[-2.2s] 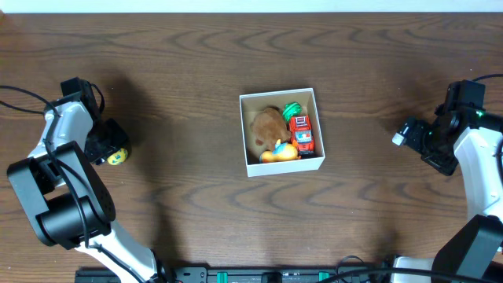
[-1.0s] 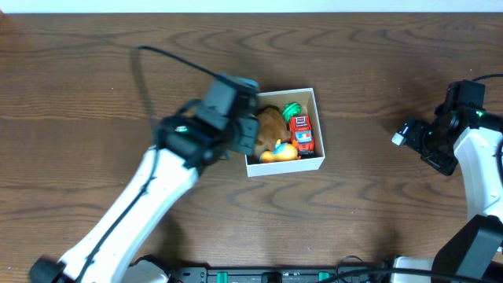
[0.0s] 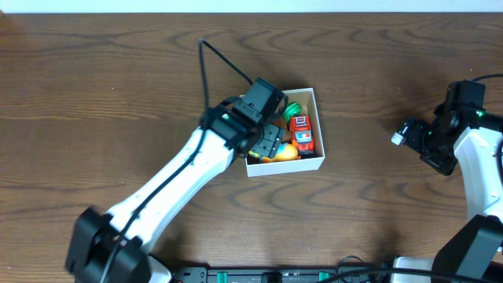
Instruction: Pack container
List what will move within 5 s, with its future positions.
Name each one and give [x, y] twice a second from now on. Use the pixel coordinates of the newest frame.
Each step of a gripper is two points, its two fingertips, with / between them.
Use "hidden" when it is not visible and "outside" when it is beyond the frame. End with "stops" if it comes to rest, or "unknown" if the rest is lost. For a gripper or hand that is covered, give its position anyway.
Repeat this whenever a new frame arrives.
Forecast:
robot's left gripper: [248, 128]/[274, 140] [259, 130]/[260, 131] [260, 151]/[260, 151] [249, 134]/[264, 140] [160, 96]/[205, 97] [125, 102]/[168, 92] [127, 152]/[171, 144] [116, 197]/[161, 191] [116, 195]/[162, 188] [125, 187]/[168, 180] [125, 187]/[168, 180]
robot's right gripper: [396, 140]/[429, 161] [396, 140]/[429, 161] [396, 140]/[429, 161] [396, 140]/[429, 162] [374, 104]/[414, 115] [369, 90]/[411, 99] [388, 116]/[431, 131] [387, 171]/[426, 189] stops

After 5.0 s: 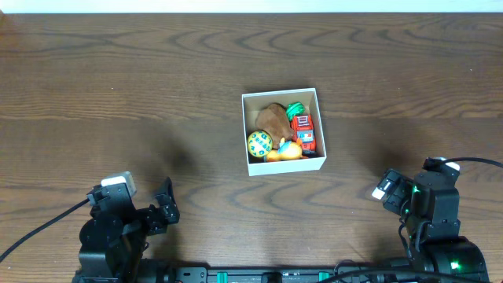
robot's left gripper: [125, 187]/[168, 180] [125, 187]/[168, 180] [125, 187]/[168, 180] [125, 187]/[168, 180] [125, 187]/[168, 180] [125, 187]/[168, 180] [125, 187]/[168, 180] [124, 193]/[168, 187] [124, 162]/[168, 160] [133, 159]/[176, 160] [133, 159]/[176, 160]
robot's right gripper: [388, 171]/[427, 190] [390, 171]/[430, 190] [397, 170]/[440, 186] [377, 151]/[420, 154] [370, 156]/[410, 159] [363, 158]/[403, 157] stops

